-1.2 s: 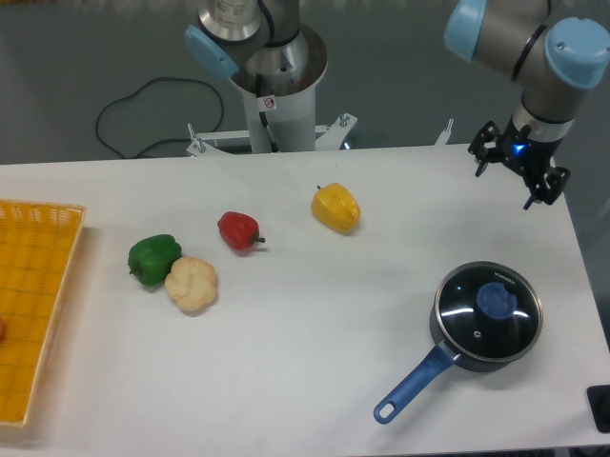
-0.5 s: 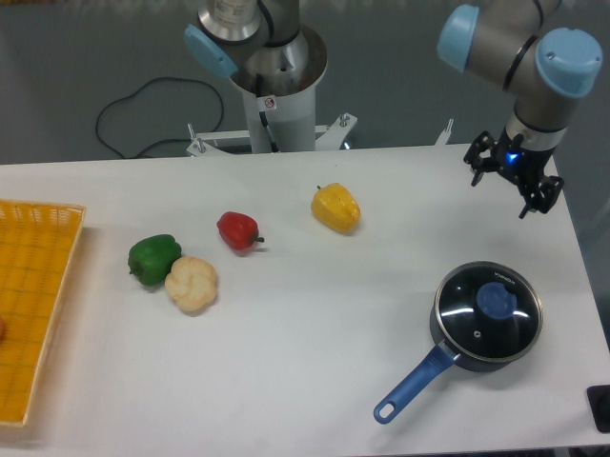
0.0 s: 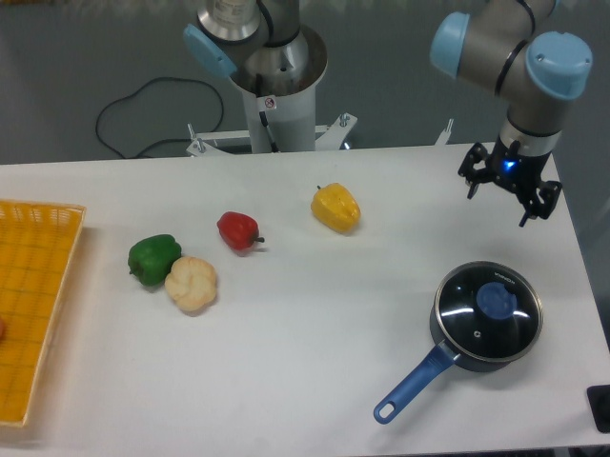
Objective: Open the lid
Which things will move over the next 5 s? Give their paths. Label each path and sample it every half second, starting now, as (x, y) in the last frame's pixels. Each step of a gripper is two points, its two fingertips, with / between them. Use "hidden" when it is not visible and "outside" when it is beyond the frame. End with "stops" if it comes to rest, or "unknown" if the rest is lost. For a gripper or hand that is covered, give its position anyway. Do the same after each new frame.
gripper: (522, 219)/(475, 193) (520, 233)/(467, 213) (515, 270)/(460, 252) (515, 290)/(460, 270) (536, 299)/(481, 276) (530, 301)/(477, 275) (526, 305)/(474, 278) (523, 309)/(472, 281) (515, 317)/(465, 288) (513, 317)/(463, 287) (514, 313)/(466, 283)

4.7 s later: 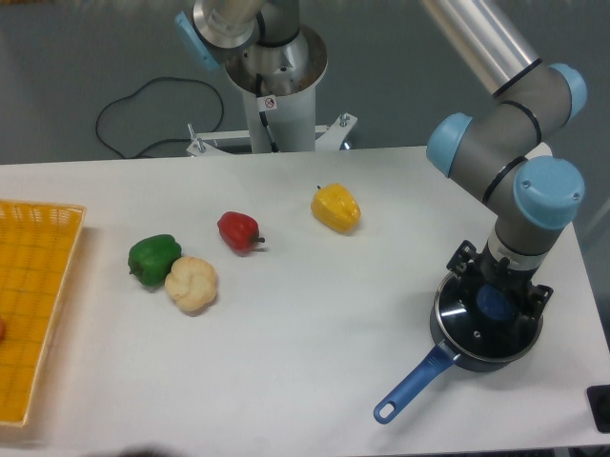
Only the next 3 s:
glass lid with blue knob: (489, 311) (489, 311) (485, 308) (481, 306) (478, 296) (475, 281) (471, 262)
gripper: (512, 316)/(463, 286) (514, 314)/(466, 283) (509, 312)/(468, 286) (506, 310)/(470, 288) (504, 302)/(472, 282) (502, 289)/(470, 269) (498, 263)/(466, 244)

